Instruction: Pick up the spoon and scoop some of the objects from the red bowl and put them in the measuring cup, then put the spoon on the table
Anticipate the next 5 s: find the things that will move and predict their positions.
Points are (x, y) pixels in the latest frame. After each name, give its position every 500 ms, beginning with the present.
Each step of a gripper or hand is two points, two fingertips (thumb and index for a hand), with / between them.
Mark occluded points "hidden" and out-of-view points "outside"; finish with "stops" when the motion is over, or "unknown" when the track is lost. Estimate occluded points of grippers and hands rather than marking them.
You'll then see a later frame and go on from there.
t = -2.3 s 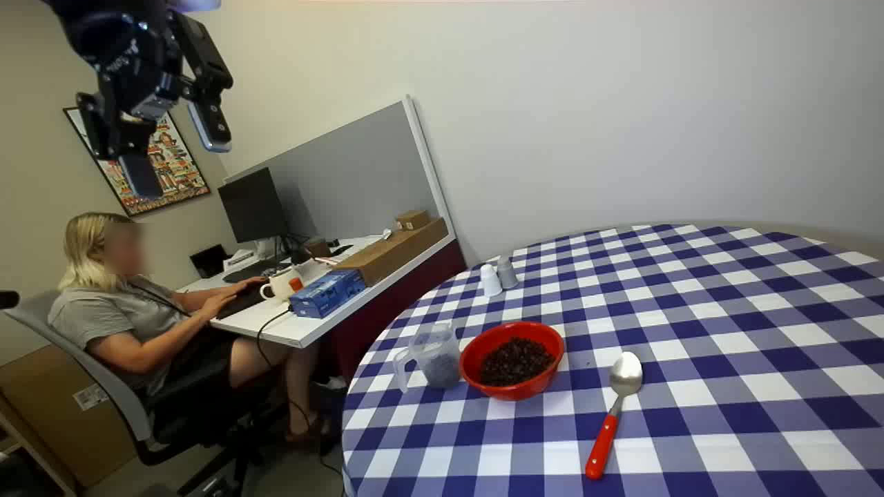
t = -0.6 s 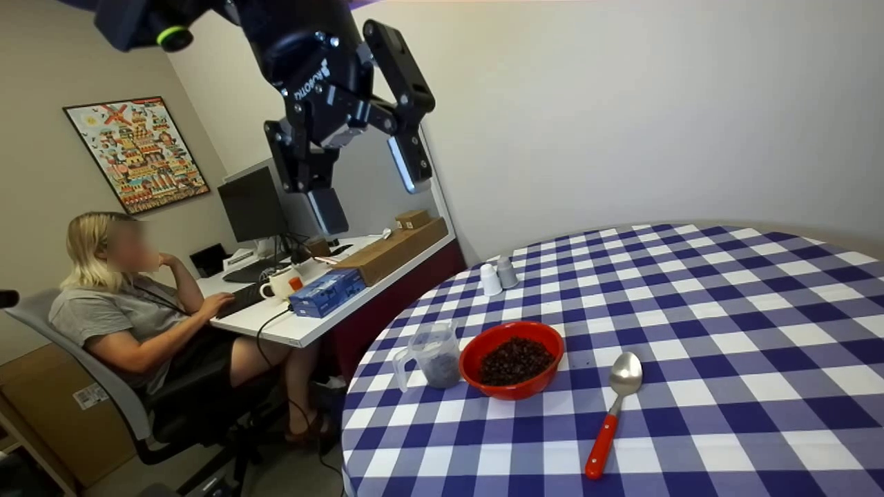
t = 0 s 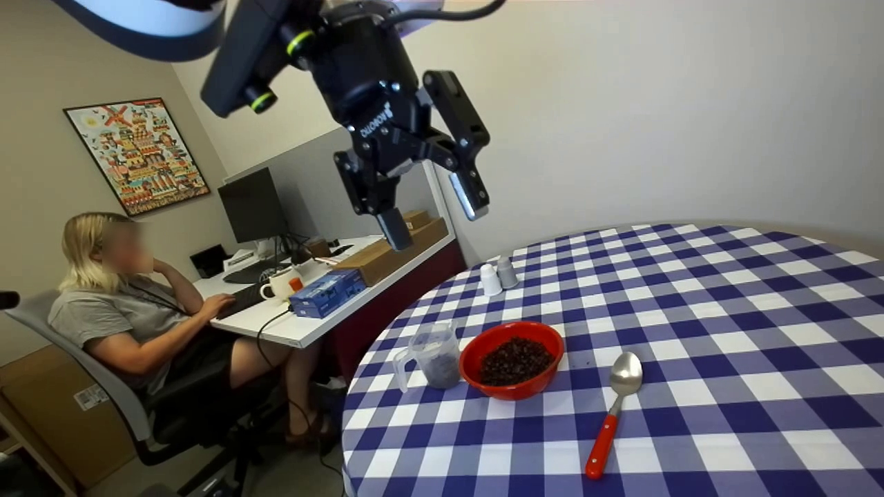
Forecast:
red-handled spoon: (613, 410) (613, 410) (613, 410) (613, 410) (613, 410) (613, 410) (613, 410) (613, 410) (620, 388) (629, 358) (650, 283)
gripper: (479, 220)/(410, 248) (580, 293)/(500, 301) (629, 355)/(543, 352) (644, 388)/(560, 381) (635, 440)/(553, 422) (637, 457)/(557, 438) (638, 466)/(561, 448) (625, 468)/(585, 458) (608, 451)/(592, 447) (616, 417)/(600, 415) (680, 310)/(662, 316)

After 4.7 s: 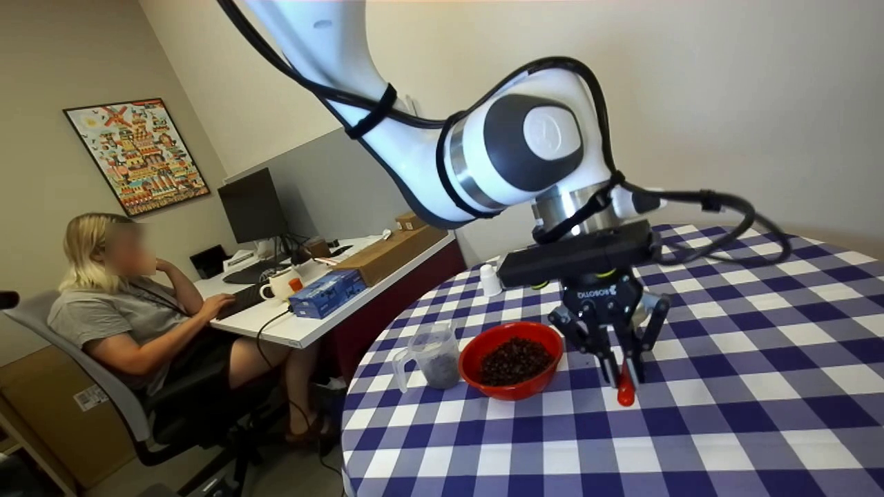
red-handled spoon: (633, 348) (639, 267) (567, 248) (527, 249) (525, 244) (532, 264) (540, 291) (540, 311) (528, 328) (512, 349) (507, 359)
hand on the right: (149, 266)/(142, 260) (149, 266)/(142, 260) (149, 266)/(142, 260) (149, 266)/(142, 260) (149, 267)/(142, 260) (145, 272)/(137, 267) (203, 284)/(209, 277) (226, 290)/(239, 285) (223, 293)/(236, 289) (230, 291)/(243, 286) (238, 288)/(252, 282)
gripper: (636, 388)/(620, 388) (680, 267)/(663, 277) (601, 223)/(592, 235) (560, 238)/(555, 249) (556, 207)/(556, 216) (558, 224)/(558, 235) (571, 266)/(571, 279) (564, 296)/(561, 312) (559, 305)/(556, 322) (518, 366)/(510, 381) (511, 374)/(501, 386)

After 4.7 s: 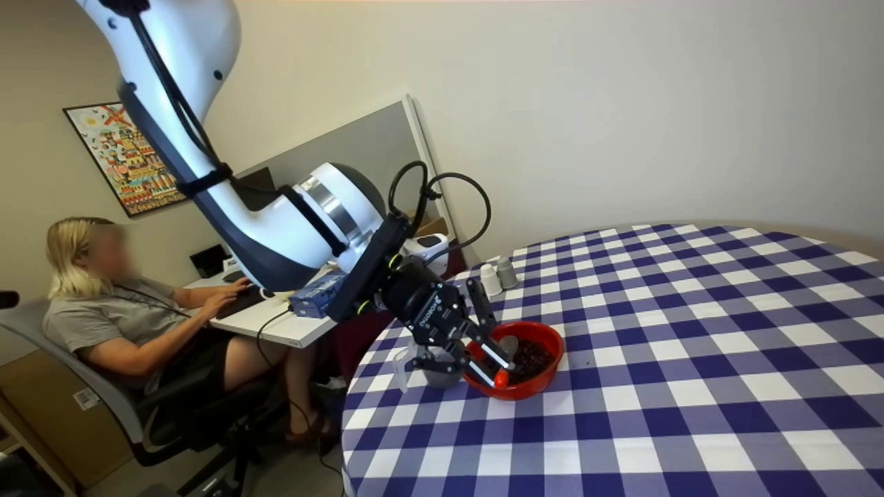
red-handled spoon: (504, 359) (510, 359) (516, 360) (520, 361) (514, 367) (504, 374) (495, 379) (490, 381) (489, 382) (488, 383) (484, 374)
hand on the left: (226, 295)/(238, 295) (226, 295)/(238, 296) (226, 295)/(238, 296) (226, 295)/(238, 297) (226, 295)/(238, 297) (226, 295)/(238, 297) (226, 295)/(238, 296) (229, 295)/(242, 294) (234, 293)/(248, 291) stops
gripper: (509, 371)/(500, 385) (518, 378)/(507, 389) (524, 376)/(514, 387) (521, 372)/(513, 383) (517, 376)/(508, 387) (506, 387)/(497, 398) (491, 396)/(480, 406) (480, 402)/(468, 409) (490, 397)/(477, 402) (489, 408)/(475, 410) (471, 399)/(457, 398)

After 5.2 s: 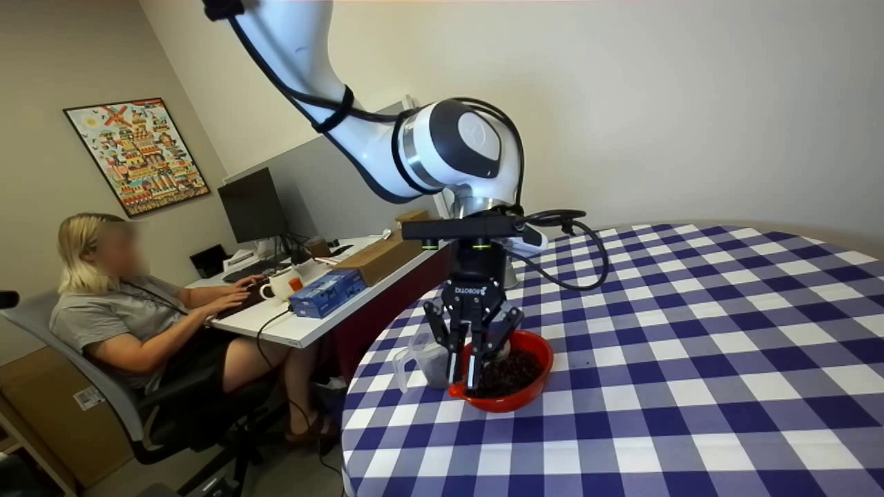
red-handled spoon: (481, 366) (470, 336) (455, 324) (440, 314) (424, 304) (434, 307) (438, 311) (434, 311) (437, 312) (451, 306) (468, 298)
gripper: (470, 388)/(456, 386) (459, 358)/(446, 355) (439, 316)/(425, 315) (429, 309)/(415, 310) (420, 312)/(407, 315) (432, 313)/(420, 319) (439, 314)/(428, 321) (435, 308)/(424, 316) (441, 307)/(431, 317) (449, 297)/(440, 307) (449, 292)/(442, 303)

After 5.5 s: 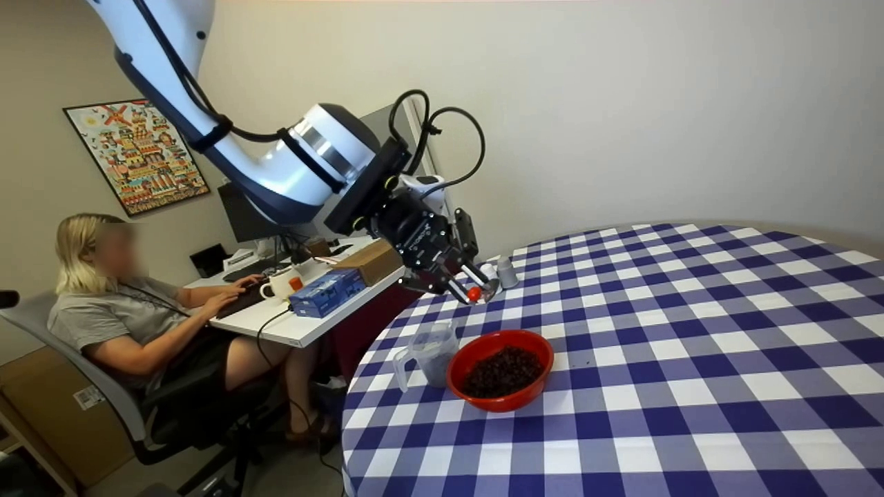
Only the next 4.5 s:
red-handled spoon: (485, 290) (493, 313) (502, 336) (516, 352) (566, 345) (610, 344) (628, 368) (638, 388) stops
hand on the left: (228, 295)/(239, 295) (233, 294)/(245, 293) (239, 292)/(252, 291) (243, 291)/(257, 290) (240, 294)/(253, 293) (236, 295)/(249, 295) (231, 295)/(243, 295) stops
gripper: (484, 292)/(474, 303) (496, 324)/(484, 334) (491, 362)/(478, 371) (506, 364)/(494, 370) (557, 333)/(544, 339) (613, 376)/(597, 378) (653, 414)/(636, 414) (647, 433)/(629, 431) (660, 415)/(603, 410) (683, 262)/(604, 271)

